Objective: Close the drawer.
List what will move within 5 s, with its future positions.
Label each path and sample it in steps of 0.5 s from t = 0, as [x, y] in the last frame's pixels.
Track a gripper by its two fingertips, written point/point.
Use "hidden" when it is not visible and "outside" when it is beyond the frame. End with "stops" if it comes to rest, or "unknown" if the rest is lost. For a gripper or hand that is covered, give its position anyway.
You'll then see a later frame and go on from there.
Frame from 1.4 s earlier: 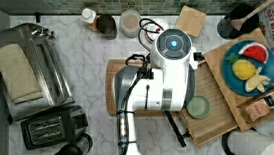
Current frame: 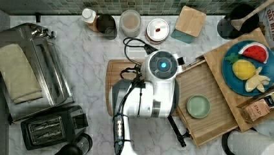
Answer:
wooden drawer with black handle: [200, 103] [200, 103] [200, 103] [200, 103] [200, 103] [201, 103] [202, 102] [203, 102] [205, 101] [216, 95] [229, 89]
small green bowl: [199, 107] [199, 107] [199, 107] [199, 107] [199, 107] [199, 106] [201, 106] [202, 105] [204, 104] hidden hidden
gripper: [149, 75]/[146, 74] [129, 89]/[125, 88] [124, 97]/[120, 98] [132, 105]/[129, 106] [143, 117]/[140, 118] [153, 117]/[150, 118] [161, 110]/[158, 111] [165, 116]/[162, 118] [169, 117]/[166, 118] [181, 111]/[179, 113] [197, 105]/[194, 107]

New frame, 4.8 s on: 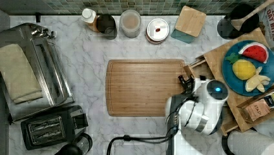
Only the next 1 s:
wooden drawer with black handle: [225, 91] [235, 86] [241, 83]
gripper: [192, 107]/[189, 109] [204, 102]/[201, 104] [208, 99]/[206, 101]

